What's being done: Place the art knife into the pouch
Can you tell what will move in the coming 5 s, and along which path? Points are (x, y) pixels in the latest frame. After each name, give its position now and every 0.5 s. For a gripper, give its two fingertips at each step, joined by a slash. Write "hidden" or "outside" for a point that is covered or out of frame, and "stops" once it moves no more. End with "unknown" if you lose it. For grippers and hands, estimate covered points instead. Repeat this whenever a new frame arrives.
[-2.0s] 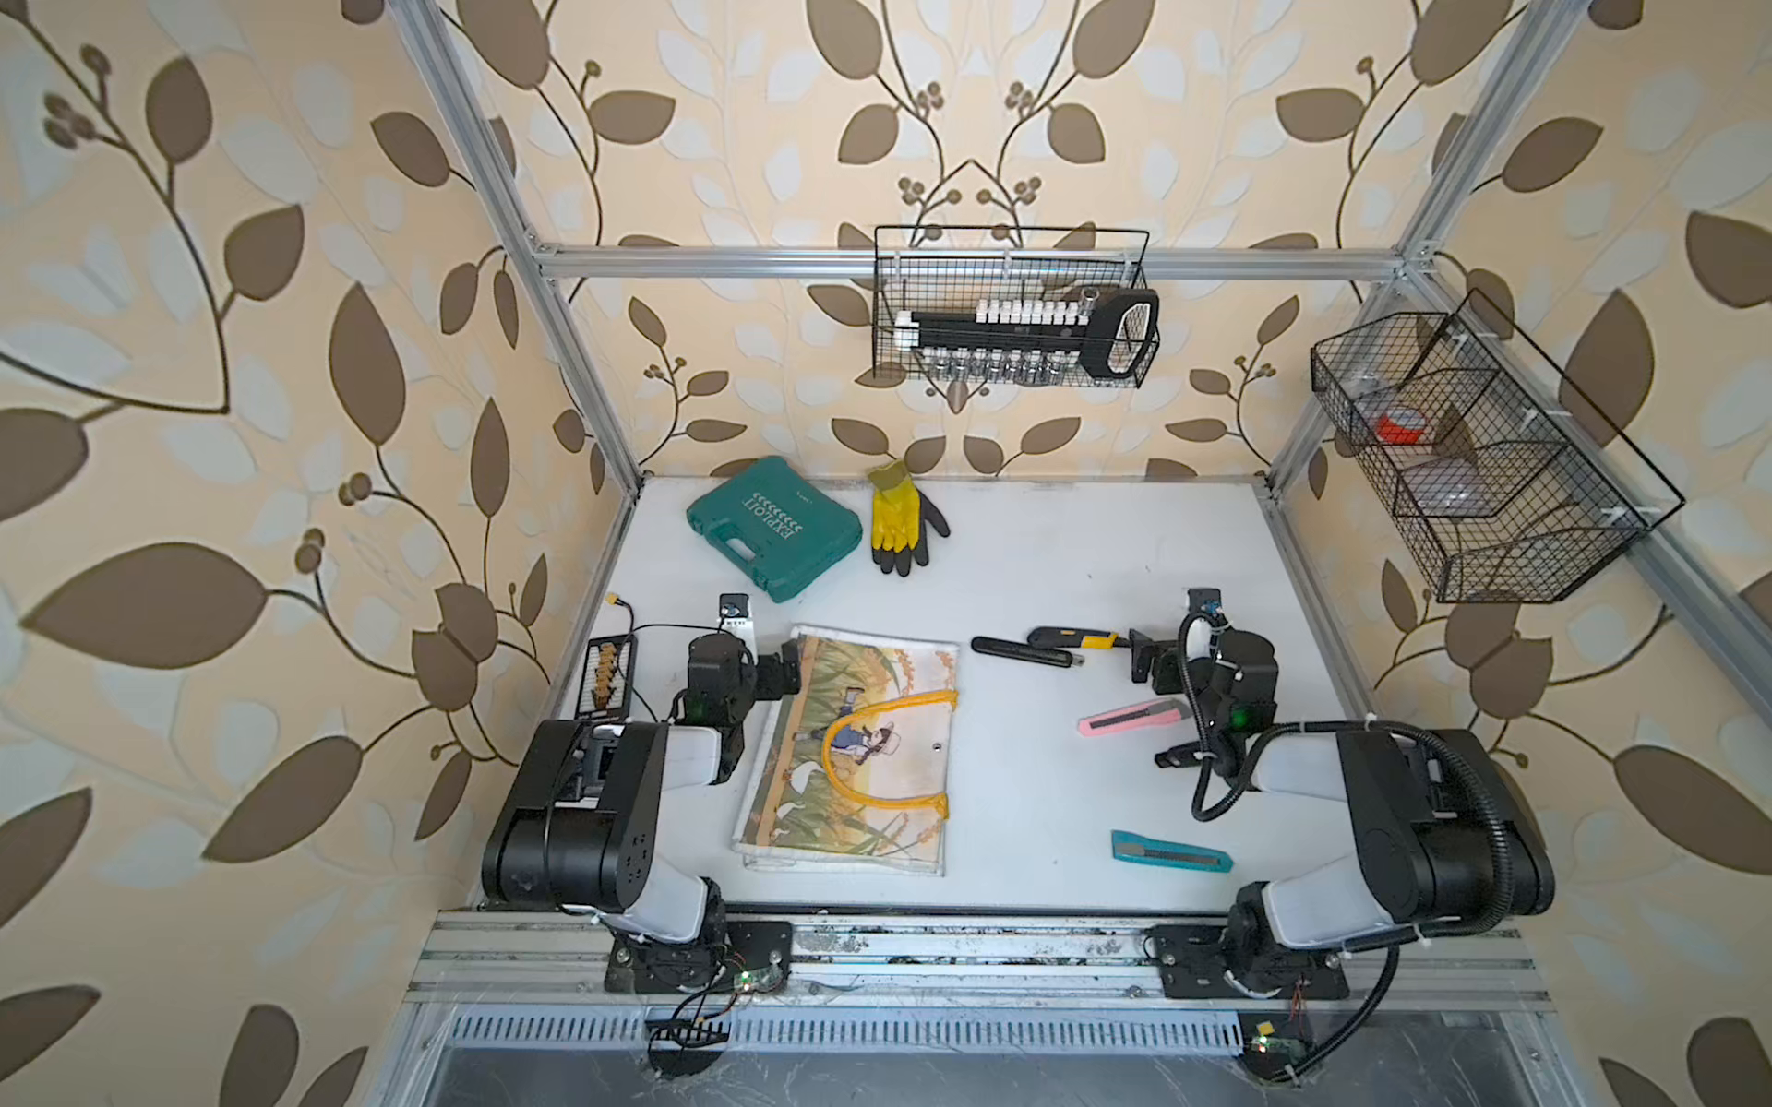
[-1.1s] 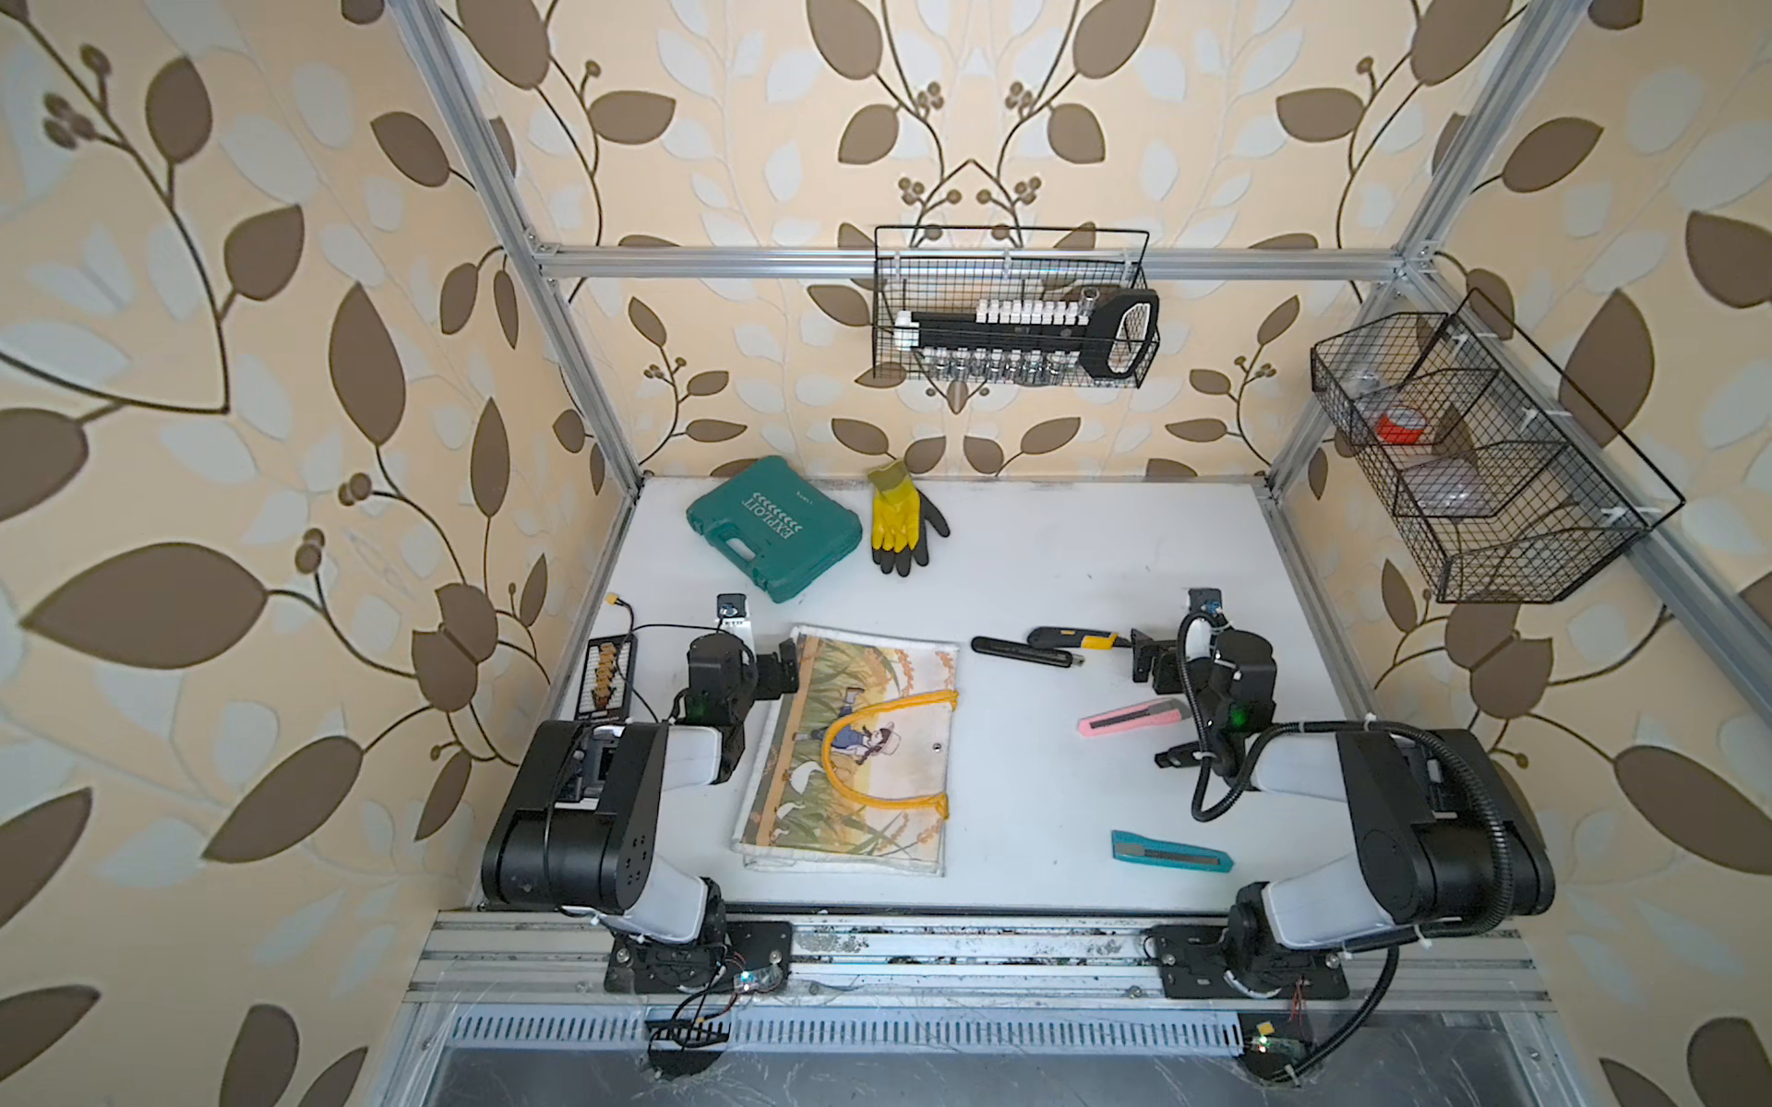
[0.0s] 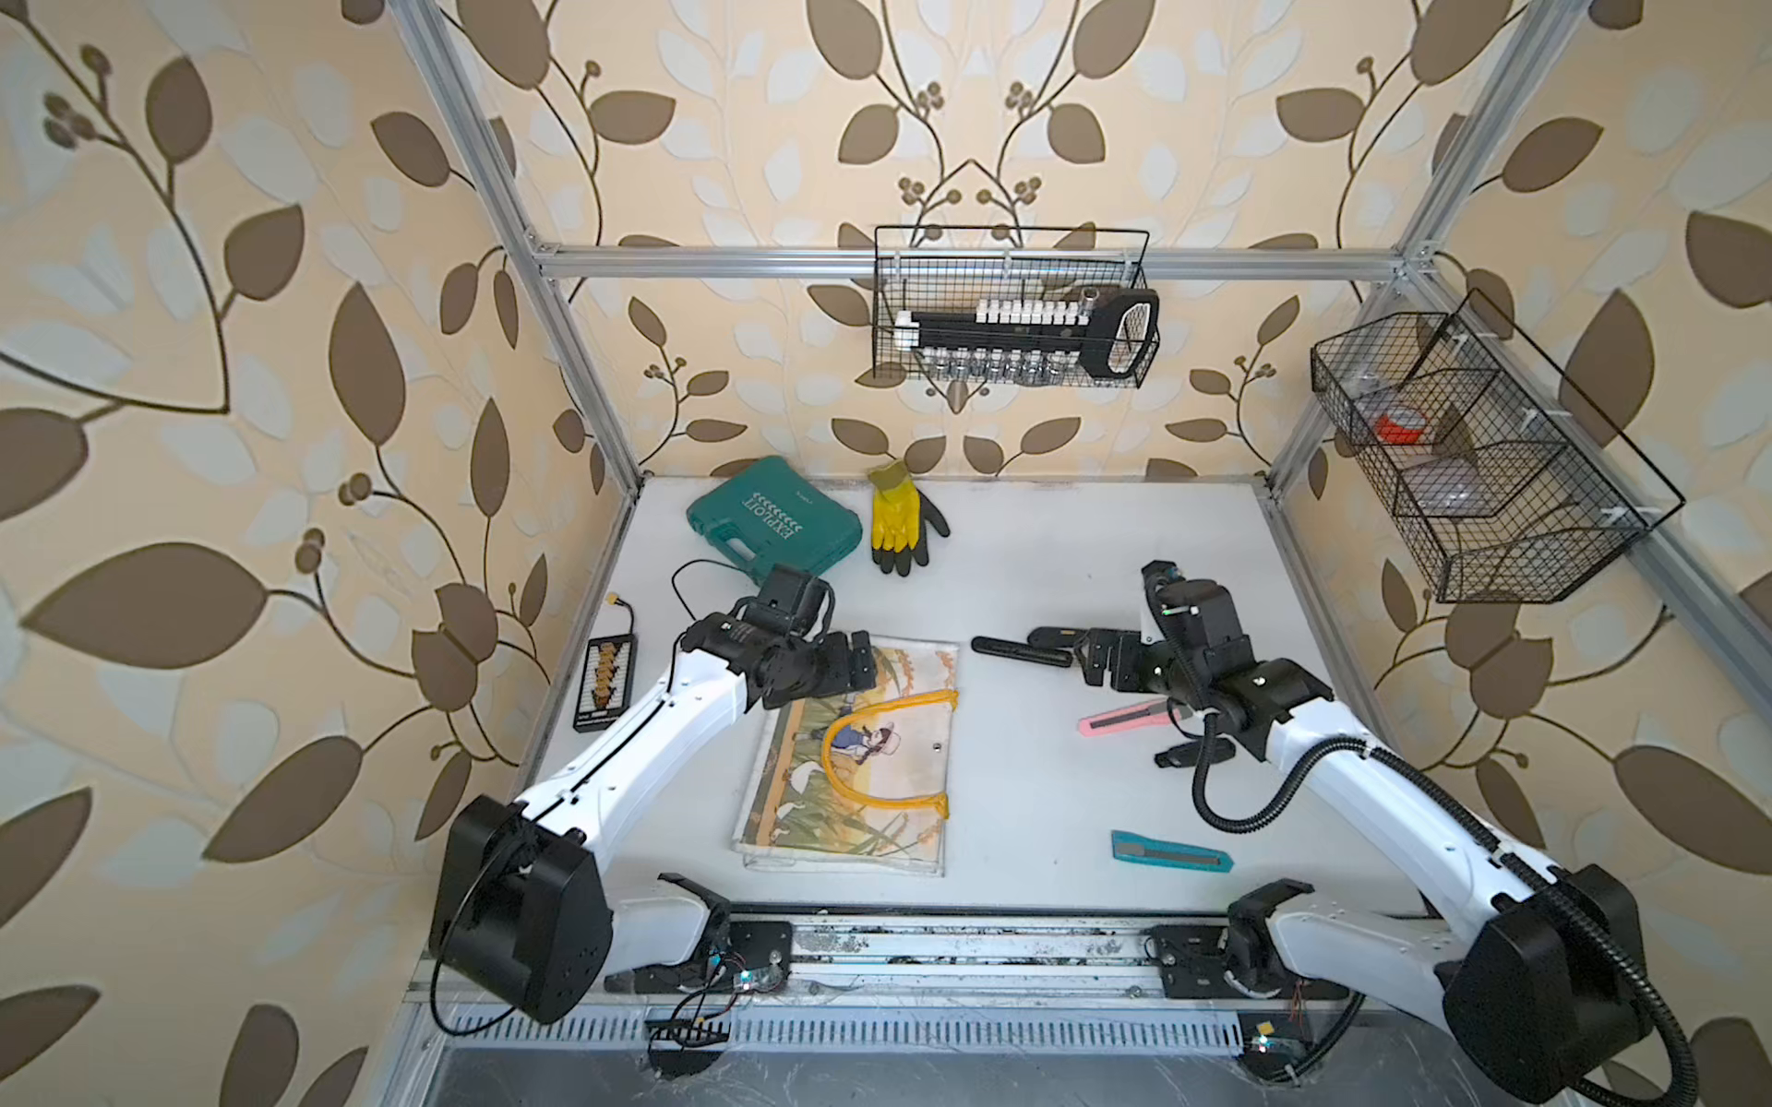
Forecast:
printed tote pouch with yellow handles: (850, 747) (850, 747) (854, 746) (860, 740) (856, 730) (850, 714) (847, 703) (911, 667) (916, 683) stops
robot's left gripper: (814, 678)/(878, 666) (798, 759)/(857, 741) (822, 762)/(858, 755) (861, 673)/(863, 673) (850, 634)/(852, 634) (841, 588)/(842, 588) (807, 580)/(809, 580) (778, 599)/(780, 599) (755, 651)/(824, 641) (833, 645)/(897, 632) (876, 659)/(937, 647)
robot's right gripper: (1077, 648)/(1143, 652) (1051, 698)/(1122, 695) (1049, 707)/(1118, 704) (1022, 718)/(1085, 718) (971, 723)/(1027, 726) (916, 733)/(969, 733) (918, 727)/(920, 727) (949, 680)/(950, 679) (956, 690)/(957, 690) (946, 685)/(947, 684) (937, 685)/(939, 684)

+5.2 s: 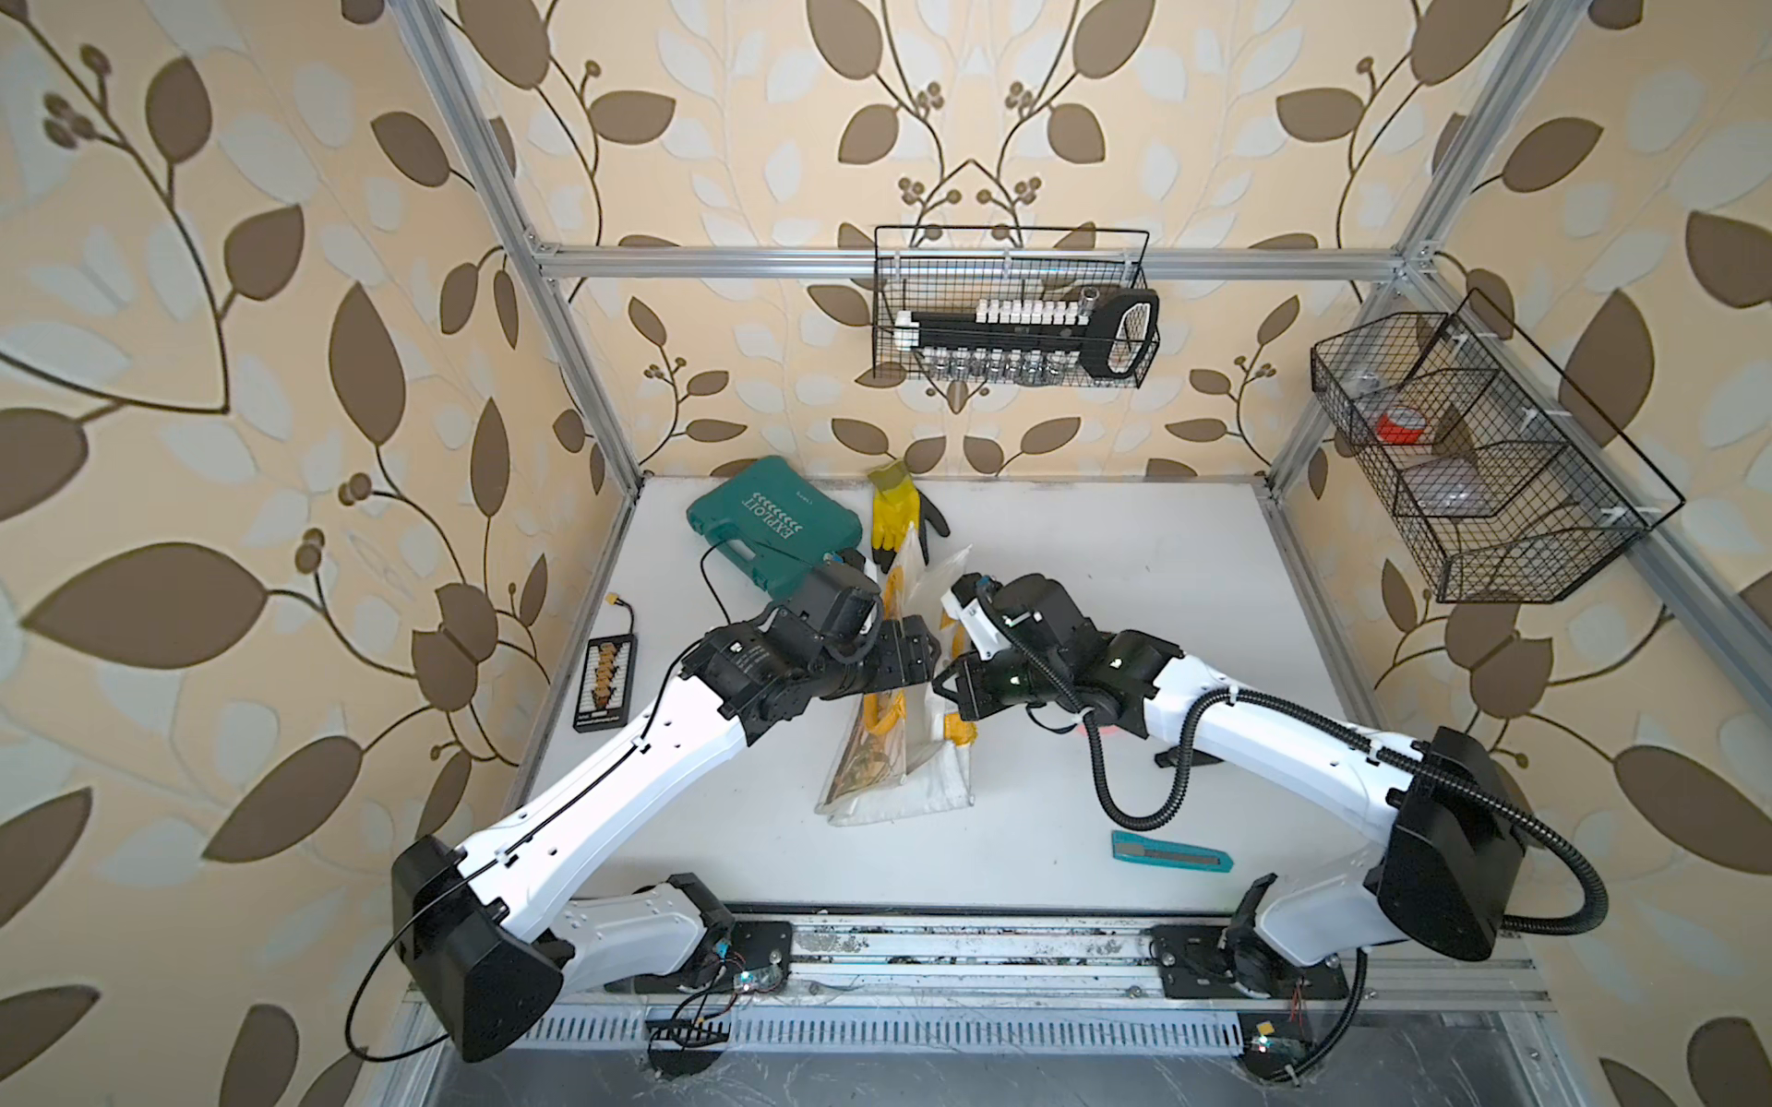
printed tote pouch with yellow handles: (903, 686) (911, 675) (918, 640) (919, 626) (940, 645) (953, 656) (950, 653) (943, 653) (899, 656) (890, 654) (910, 654)
robot's left gripper: (878, 657)/(939, 646) (891, 646)/(893, 646) (820, 611)/(823, 611) (787, 611)/(789, 611) (849, 647)/(851, 647) (887, 634)/(889, 634) (892, 629)/(894, 629) (890, 625)/(892, 625) (781, 608)/(783, 607) (755, 610)/(758, 608) (783, 614)/(816, 599)
robot's right gripper: (934, 687)/(935, 686) (938, 686)/(939, 685) (1034, 667)/(1036, 667) (1051, 650)/(1052, 650) (1028, 681)/(1049, 679) (1001, 645)/(1024, 636) (919, 692)/(940, 682) (875, 723)/(894, 712) (892, 729)/(913, 713) (902, 746)/(923, 728) (918, 762)/(940, 743)

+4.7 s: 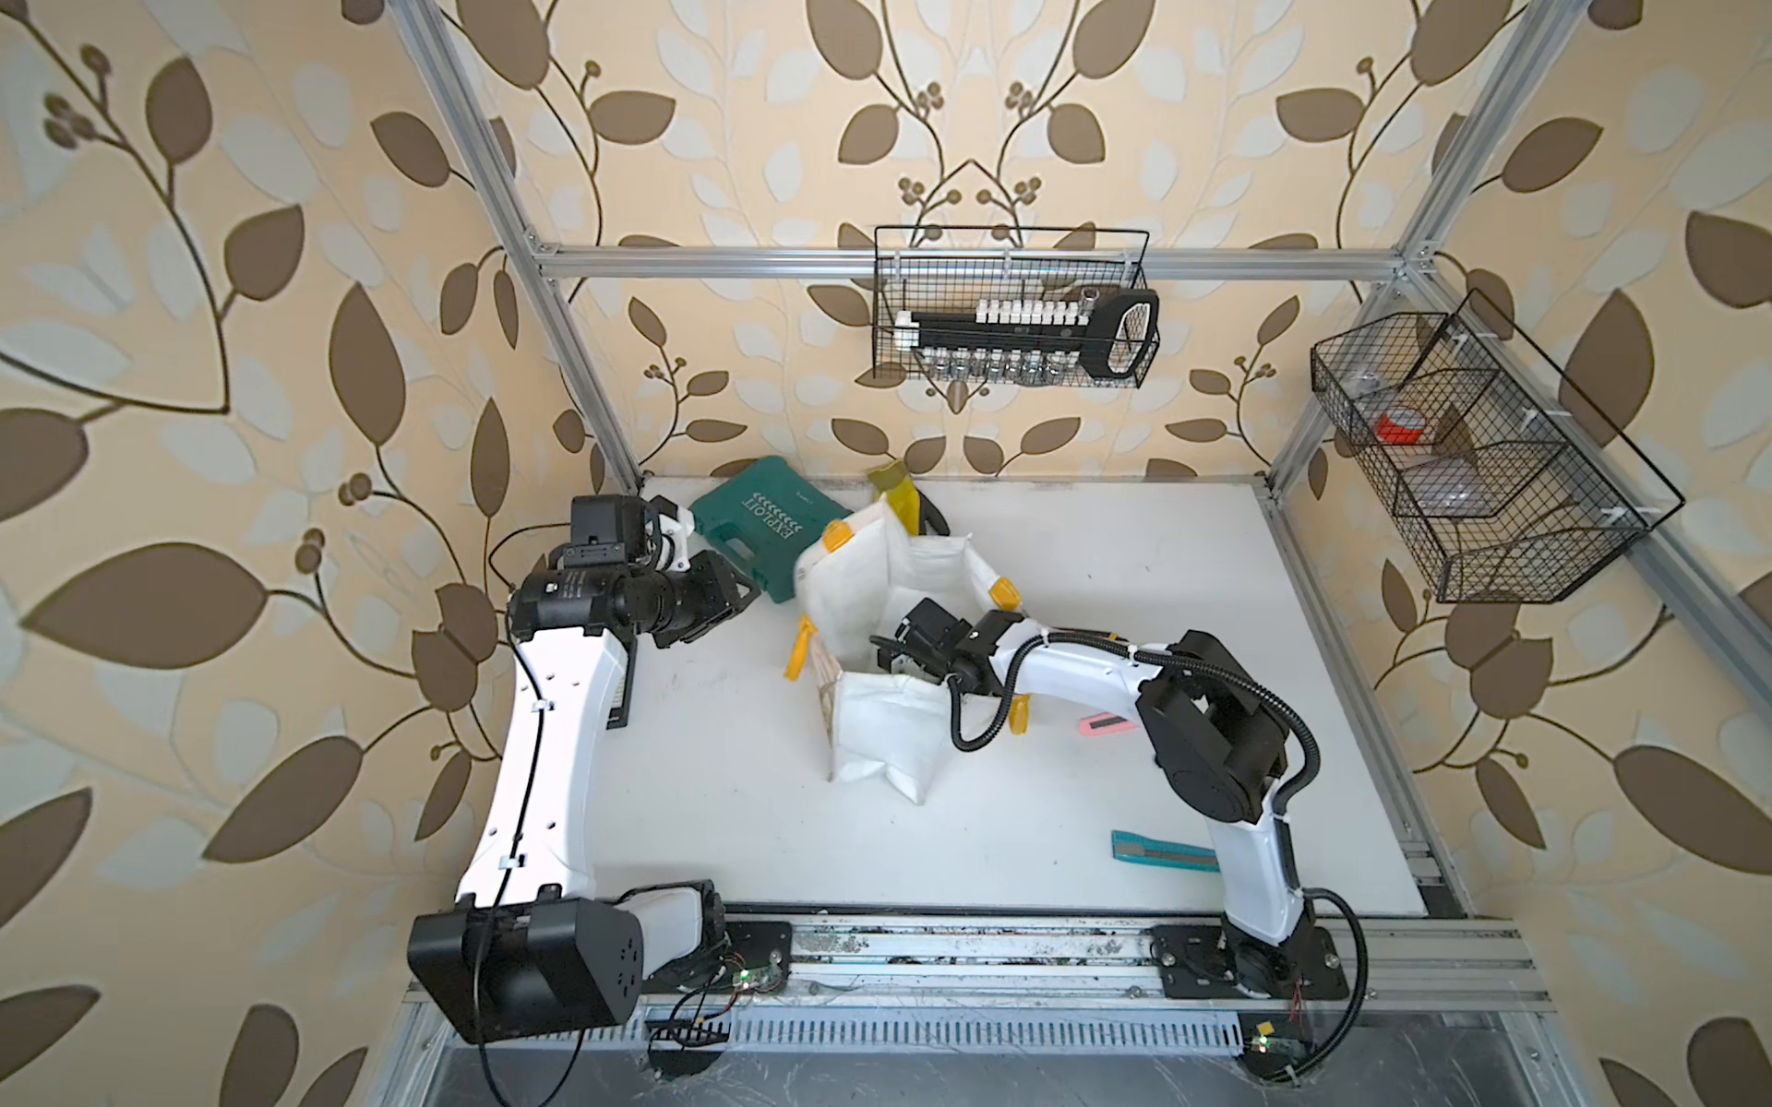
robot's left gripper: (740, 597)/(762, 585) (784, 616)/(822, 597) (814, 599)/(858, 585) (837, 617)/(864, 612) (844, 621)/(844, 621) (814, 632)/(814, 632) (808, 644)/(808, 644) (840, 643)/(840, 643) stops
robot's right gripper: (913, 755)/(934, 737) (924, 767)/(946, 747) (921, 777)/(944, 756) (917, 788)/(939, 765) (923, 780)/(946, 760) (956, 754)/(979, 739) (931, 773)/(955, 752) (890, 738)/(918, 712) (943, 575)/(982, 555) (1097, 722)/(1149, 720) (1126, 814)/(1181, 840)

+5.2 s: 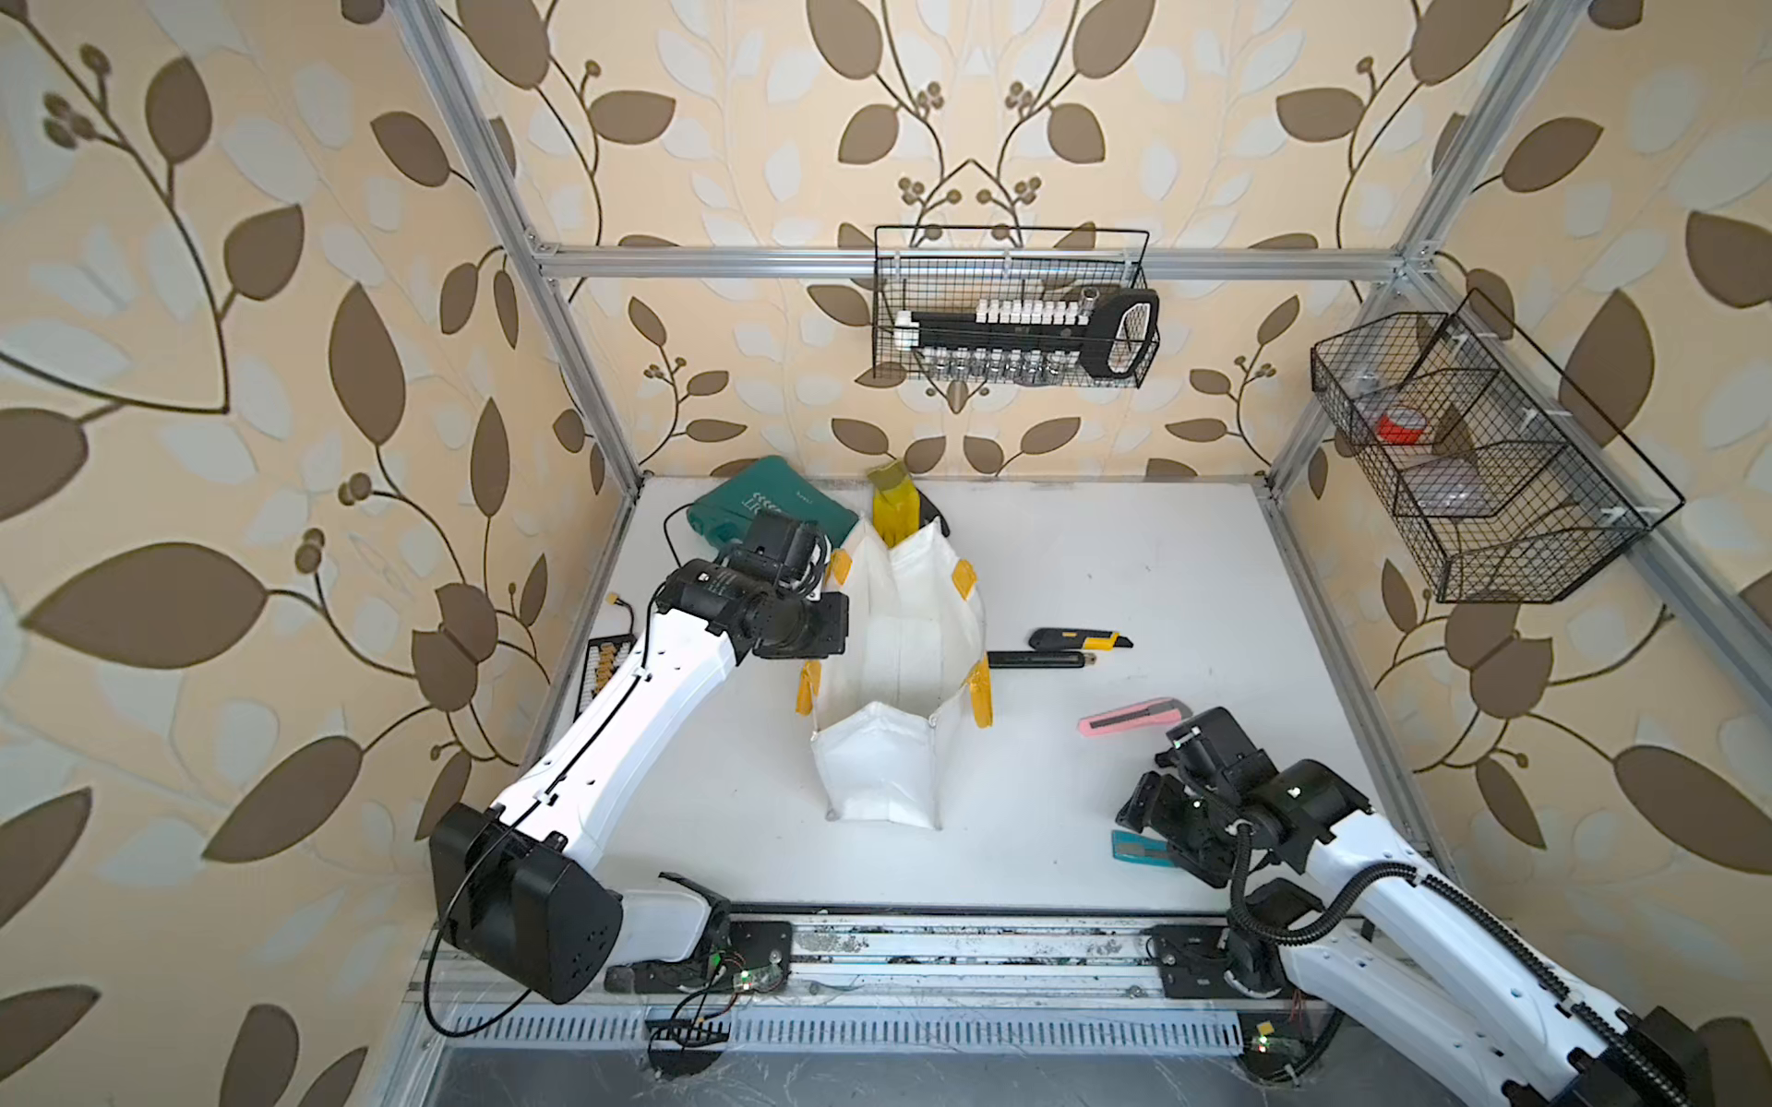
teal art knife: (1171, 850) (1171, 850) (1171, 850) (1174, 849) (1155, 819) (1128, 788) (1105, 772) (1105, 772) (1102, 775) (1096, 772) (1080, 766)
robot's right gripper: (1120, 820)/(1171, 858) (1118, 818)/(1165, 863) (1127, 814)/(1171, 861) (1132, 811)/(1177, 855) (1111, 787)/(1156, 826) (1073, 746)/(1114, 769) (1065, 735)/(1105, 752) (1084, 765)/(1123, 792) (1077, 769)/(1114, 800) (1080, 780)/(1101, 795) (1069, 773)/(1086, 783)

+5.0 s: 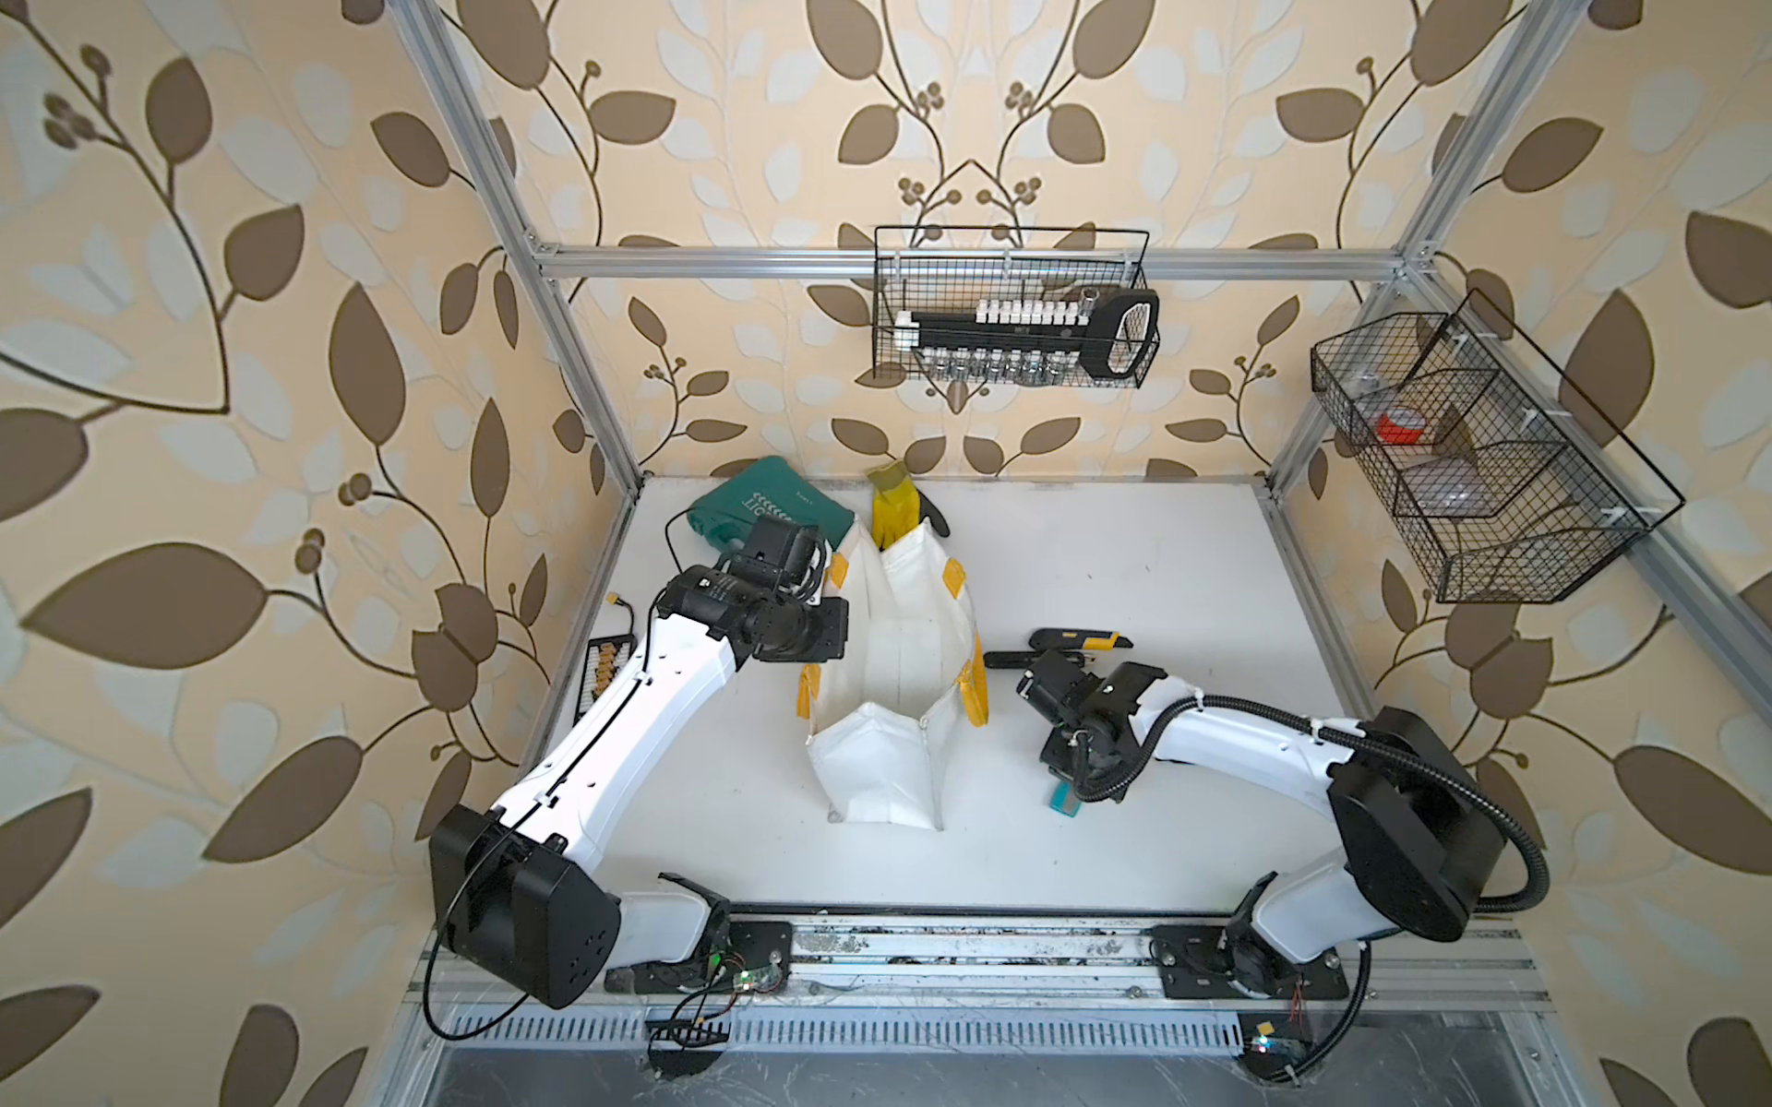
teal art knife: (1080, 767) (1052, 642) (949, 601) (877, 660) (892, 689) (928, 699) stops
robot's right gripper: (1069, 773)/(1086, 783) (1039, 647)/(1058, 654) (908, 584)/(929, 584) (872, 678)/(890, 675) (899, 725)/(916, 722) (932, 726)/(954, 721) (886, 665)/(927, 654) (989, 566)/(1061, 554) (1148, 673)/(1225, 694) (1182, 714)/(1236, 758) (1191, 721)/(1235, 755)

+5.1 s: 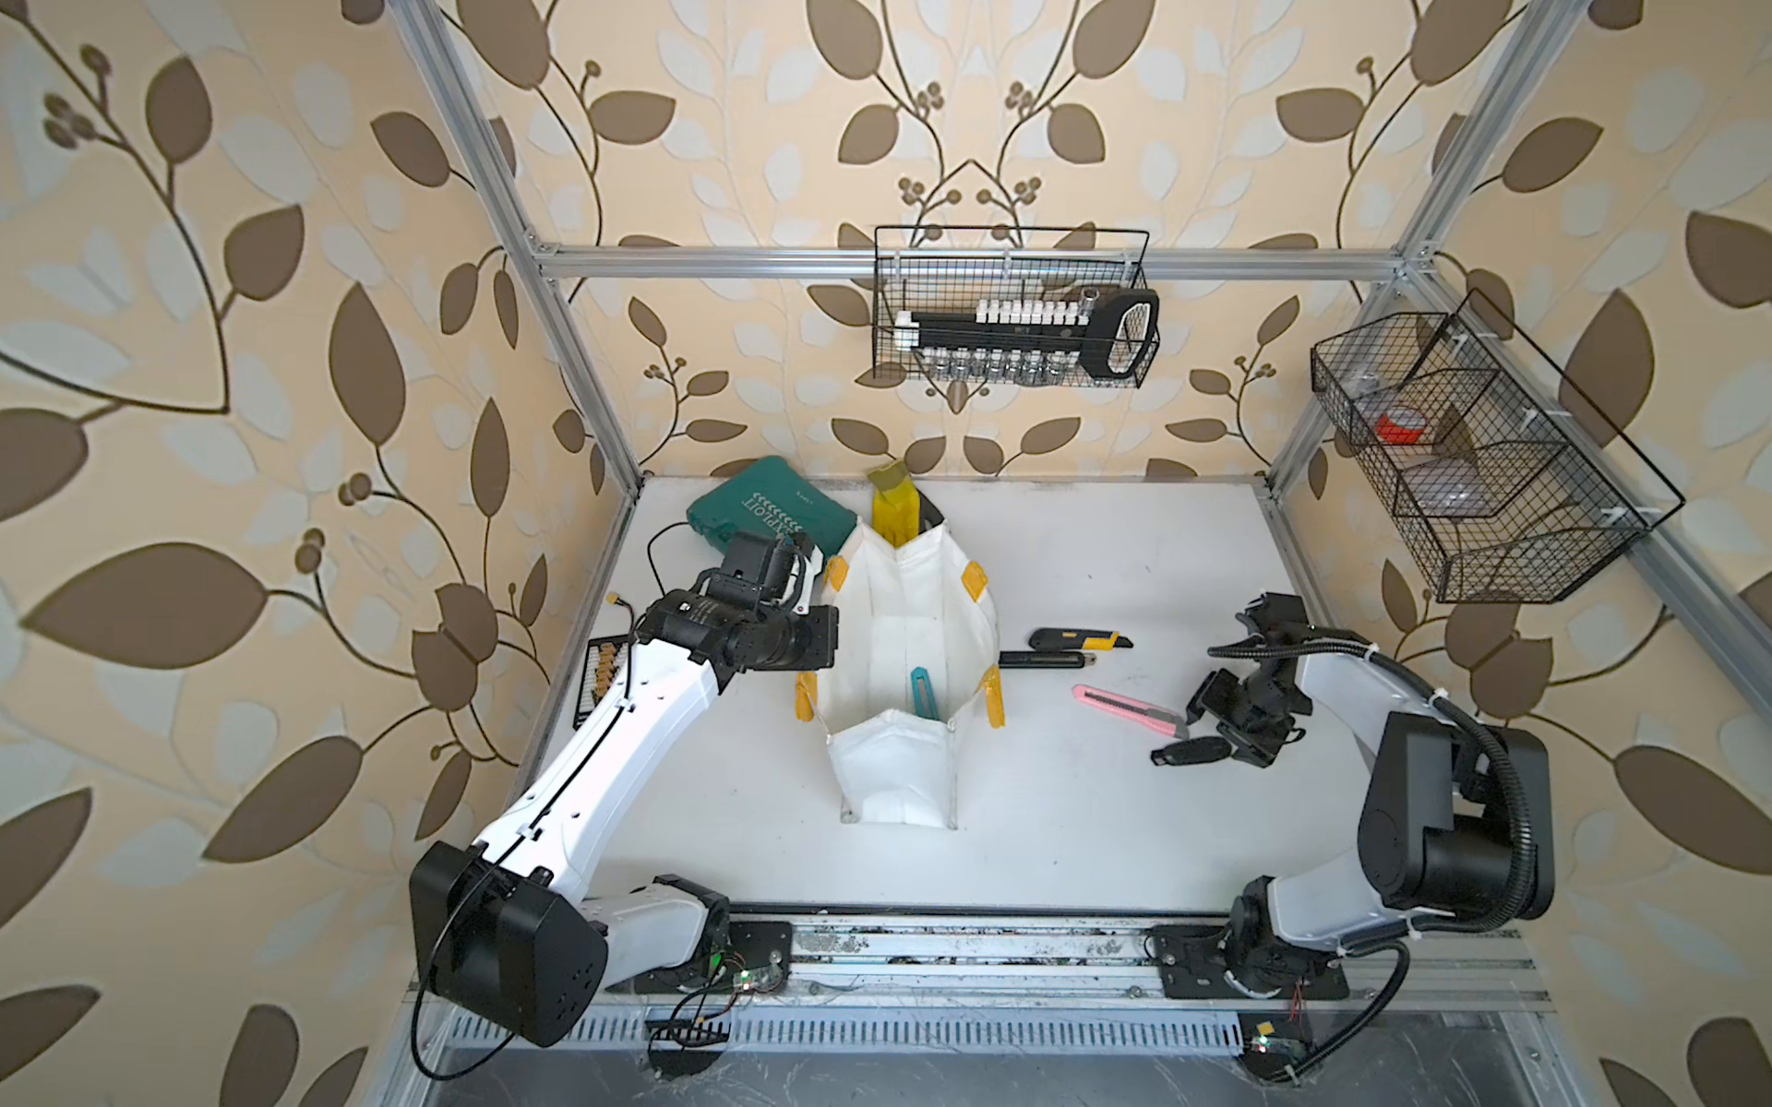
short black art knife: (1193, 750) (1190, 759) (1187, 768) (1185, 772) (1184, 772) (1157, 702) (1036, 606) (934, 623) (907, 676) (921, 688) (939, 706)
robot's right gripper: (1190, 722)/(1232, 755) (1198, 736)/(1222, 755) (1173, 742)/(1205, 764) (1172, 748)/(1201, 767) (1174, 754)/(1196, 765) (1165, 690)/(1187, 701) (1032, 566)/(1057, 570) (881, 603)/(904, 601) (897, 698)/(919, 694) (941, 707)/(964, 699) (908, 660)/(955, 647)

